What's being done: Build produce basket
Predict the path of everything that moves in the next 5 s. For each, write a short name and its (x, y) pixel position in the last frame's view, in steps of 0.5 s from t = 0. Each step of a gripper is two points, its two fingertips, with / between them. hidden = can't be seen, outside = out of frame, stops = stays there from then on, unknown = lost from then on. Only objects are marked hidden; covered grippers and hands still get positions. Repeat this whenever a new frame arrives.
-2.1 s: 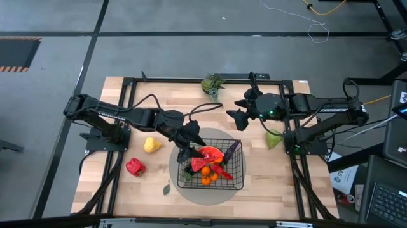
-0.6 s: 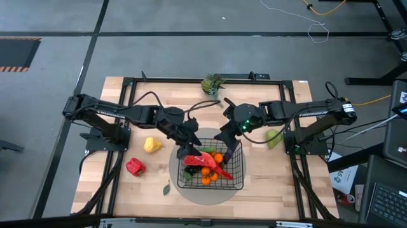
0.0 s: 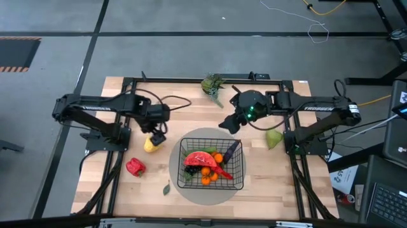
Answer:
yellow pear: (152, 145) (152, 145) (152, 145) (152, 145) (152, 145) (152, 143) (153, 141) (172, 131) (195, 136) (208, 152) (223, 163)
robot's left gripper: (155, 133)/(161, 141) (149, 123)/(157, 132) (151, 131)/(158, 139) (151, 136)/(159, 144) (145, 142)/(153, 149) (146, 143)/(154, 149) (148, 141)/(156, 146) (164, 130)/(172, 135) (192, 137)/(195, 145) (201, 149)/(203, 160) (188, 170)/(189, 180)
robot's right gripper: (219, 126)/(226, 121) (237, 117)/(247, 112) (249, 116)/(259, 111) stops

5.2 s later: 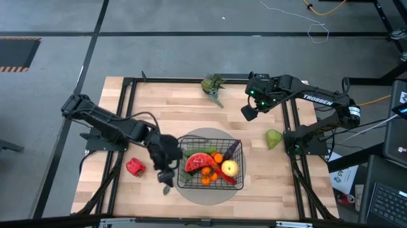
red bell pepper: (135, 167) (135, 167) hidden (135, 167) (139, 168) (140, 168) (142, 168) (146, 172) (176, 173) (198, 168) (213, 170)
robot's left gripper: (172, 178)/(175, 186) (138, 165)/(144, 176) (133, 164)/(140, 176) (130, 161)/(136, 173) (133, 163)/(138, 174) (132, 162)/(138, 171) (136, 164)/(142, 172) (139, 170)/(145, 178) (169, 171)/(172, 181) (194, 154)/(198, 165) (196, 150)/(200, 163)

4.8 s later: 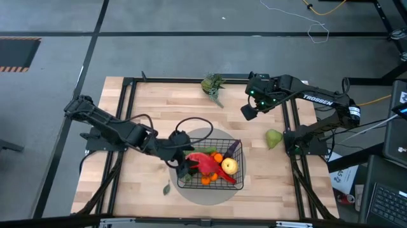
red bell pepper: (208, 165) (219, 177) stops
robot's left gripper: (196, 150)/(199, 163) (196, 150)/(200, 163) (185, 151)/(184, 165) (161, 122)/(159, 137) (146, 112)/(143, 126) (144, 114)/(139, 126) (147, 115)/(143, 128) (154, 122)/(151, 134) (160, 131)/(155, 144) (161, 125)/(158, 137) (163, 127)/(161, 139)

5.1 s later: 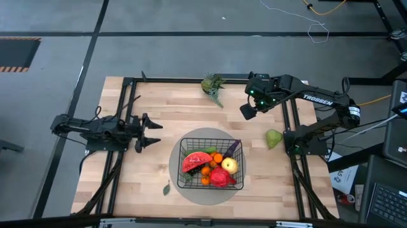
green pear: (273, 138) (273, 138) (273, 138) (273, 138) (273, 138) (273, 138) hidden hidden hidden (270, 137) (261, 136)
robot's right gripper: (247, 115)/(258, 111) (247, 115)/(258, 111) (244, 113)/(254, 109) (252, 126)/(263, 120) (260, 136)/(272, 129) (277, 146)/(289, 138) (270, 141)/(281, 134) (268, 138)/(279, 132) (270, 139)/(280, 134) (270, 139)/(279, 134) (255, 131)/(264, 126)

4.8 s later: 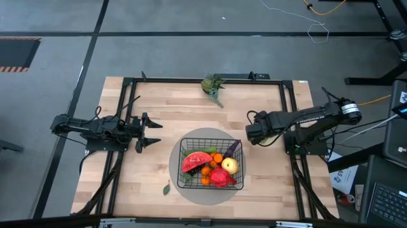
watermelon slice: (196, 161) (196, 161) (196, 161) (196, 161) (196, 161) (196, 161) (195, 167) (194, 170) stops
green pear: (266, 134) (253, 138) (240, 142) (228, 146) (222, 152) (216, 158) (211, 160) stops
robot's right gripper: (261, 134)/(270, 129) (246, 124)/(255, 119) (226, 137)/(230, 128) (228, 149)/(232, 140) (223, 161)/(223, 152) (219, 161)/(217, 150) (216, 160)/(214, 146) (216, 160)/(214, 146) (216, 160)/(214, 146) (216, 160)/(214, 146) (226, 160)/(222, 146)

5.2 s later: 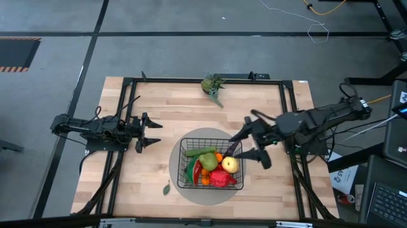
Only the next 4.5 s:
robot's right gripper: (234, 157)/(229, 142) (258, 143)/(250, 127) (264, 140)/(258, 125) (268, 130)/(264, 116) (263, 136)/(259, 123) (259, 138)/(255, 126) stops

